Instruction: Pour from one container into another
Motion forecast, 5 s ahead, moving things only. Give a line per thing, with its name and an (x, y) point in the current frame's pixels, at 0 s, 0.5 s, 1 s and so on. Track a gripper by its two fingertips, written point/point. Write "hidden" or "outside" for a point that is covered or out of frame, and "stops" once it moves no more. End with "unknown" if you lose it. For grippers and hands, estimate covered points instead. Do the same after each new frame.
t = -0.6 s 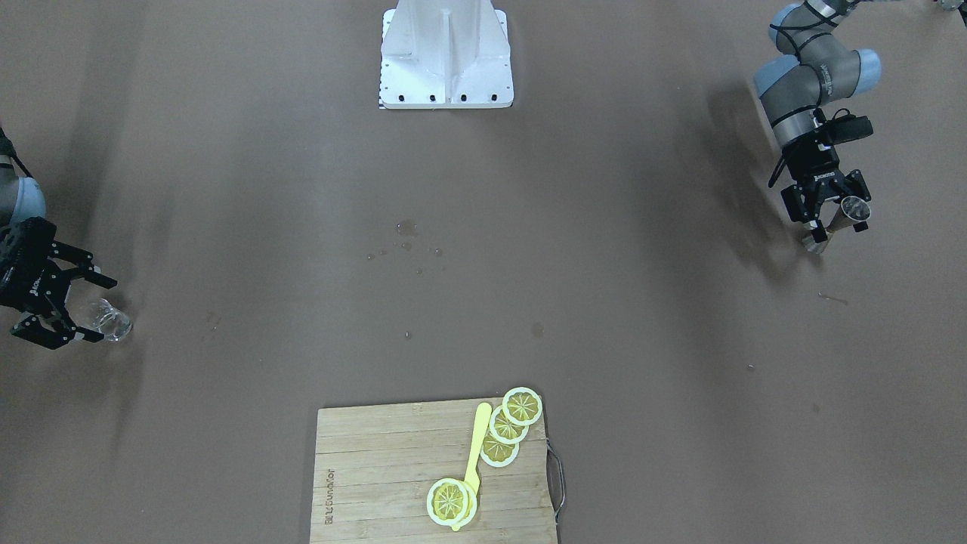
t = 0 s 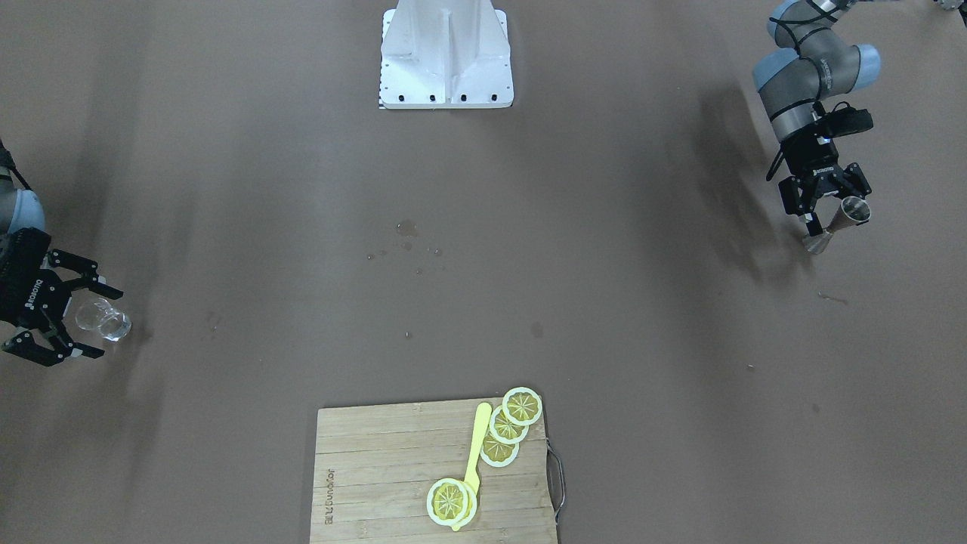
robot's left gripper: (863, 226)/(820, 237) (880, 212)/(836, 222) (899, 188)/(852, 198) (889, 187)/(836, 198) (877, 226)/(813, 235) (916, 295)/(847, 296) outside/(956, 301) outside outside outside outside
robot's right gripper: (119, 300)/(101, 353) (110, 347)/(70, 407) (27, 417)/outside outside outside outside outside outside outside outside outside

